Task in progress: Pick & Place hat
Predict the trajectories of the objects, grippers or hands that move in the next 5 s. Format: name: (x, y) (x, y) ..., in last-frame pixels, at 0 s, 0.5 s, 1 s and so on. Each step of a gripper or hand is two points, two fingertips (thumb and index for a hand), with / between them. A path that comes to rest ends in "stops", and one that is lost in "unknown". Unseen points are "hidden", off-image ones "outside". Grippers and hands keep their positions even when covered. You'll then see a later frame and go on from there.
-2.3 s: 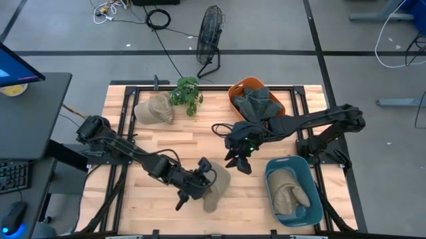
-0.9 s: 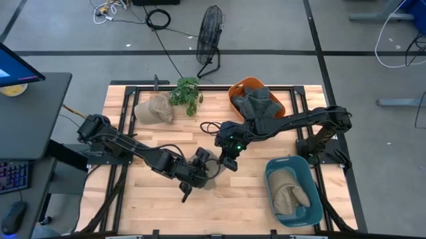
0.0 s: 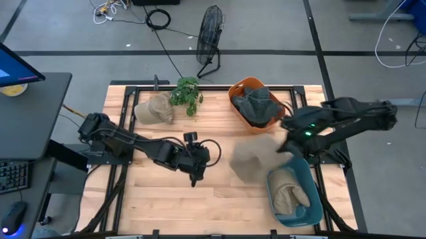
beige cap: (258, 159) (296, 179) (289, 185) (289, 189) (290, 191) (290, 189) stops
robot's left gripper: (205, 149)/(206, 156) (205, 145)/(207, 152) (206, 144)/(207, 151) (206, 144)/(207, 151) (205, 146)/(207, 153) (205, 146)/(207, 153) (205, 148)/(206, 155) (174, 130)/(177, 134) (160, 112)/(166, 120) (159, 114)/(166, 120) (155, 110)/(162, 112)
robot's right gripper: (276, 152)/(276, 151) (316, 166)/(316, 166) (307, 169)/(307, 169) (301, 178)/(300, 177) (301, 180)/(298, 175) (296, 174)/(293, 167) (293, 185)/(292, 184) (280, 175)/(280, 175) (256, 147)/(256, 143) (240, 144)/(240, 136) (237, 142)/(237, 134)

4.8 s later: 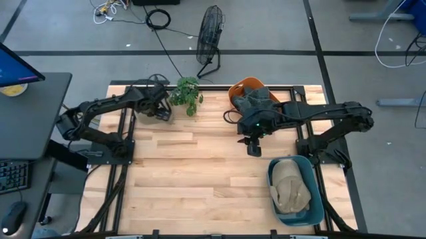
beige cap: (154, 110) (155, 110) (158, 113) (162, 115) (171, 129) (192, 153) (201, 159) (203, 161) (212, 165) (234, 172) (269, 179)
robot's left gripper: (153, 112)/(161, 116) (153, 108)/(162, 108) (151, 110)/(159, 109) (158, 109)/(158, 109) (165, 125)/(165, 125) (184, 148)/(184, 148) (197, 157)/(197, 157) (200, 155)/(200, 155) (200, 153)/(201, 155) (199, 148)/(201, 154) (199, 149)/(201, 154)
robot's right gripper: (238, 142)/(238, 134) (237, 142)/(237, 134) (237, 142)/(237, 134) (236, 141)/(236, 134) (234, 143)/(234, 136) (214, 147)/(213, 139) (204, 156)/(203, 149) (209, 156)/(208, 151) (212, 155)/(212, 155) (234, 161)/(234, 161) (271, 165)/(271, 165)

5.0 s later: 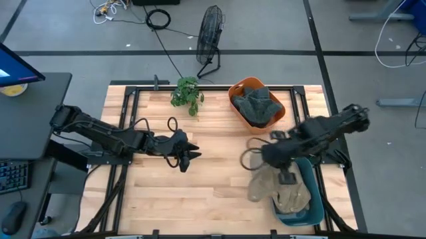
beige cap: (269, 179) (296, 189) (293, 193) stops
robot's left gripper: (199, 149)/(201, 154) (199, 149)/(201, 154) (199, 149)/(201, 154) (199, 149)/(201, 154) (199, 149)/(201, 154) (199, 149)/(201, 154) (199, 149)/(201, 154) (200, 147)/(202, 152) (186, 133)/(186, 137) (165, 126)/(165, 127) (158, 125)/(158, 125)
robot's right gripper: (271, 165)/(271, 165) (299, 176)/(299, 176) (296, 178)/(296, 178) (299, 187)/(299, 180) (292, 191)/(291, 188) (289, 192)/(289, 192) (292, 195)/(292, 195) (292, 192)/(291, 187) (271, 158)/(270, 153) (263, 131)/(263, 127) (262, 127)/(262, 123)

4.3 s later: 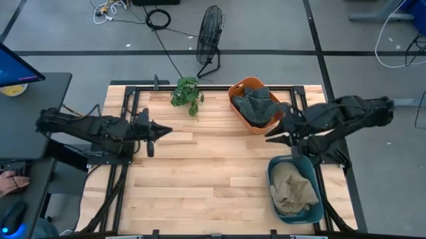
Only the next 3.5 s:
human hand: (5, 174)/(15, 173) outside outside outside outside outside (1, 215)/(10, 206) (1, 215)/(10, 206)
robot's left gripper: (173, 130)/(173, 130) (160, 125)/(160, 125) (157, 126)/(157, 126) (160, 128)/(160, 128) stops
robot's right gripper: (266, 141)/(266, 137) (263, 127)/(263, 123) (265, 129)/(264, 126) (269, 127)/(269, 125) (266, 130)/(266, 128) (264, 132)/(264, 130) stops

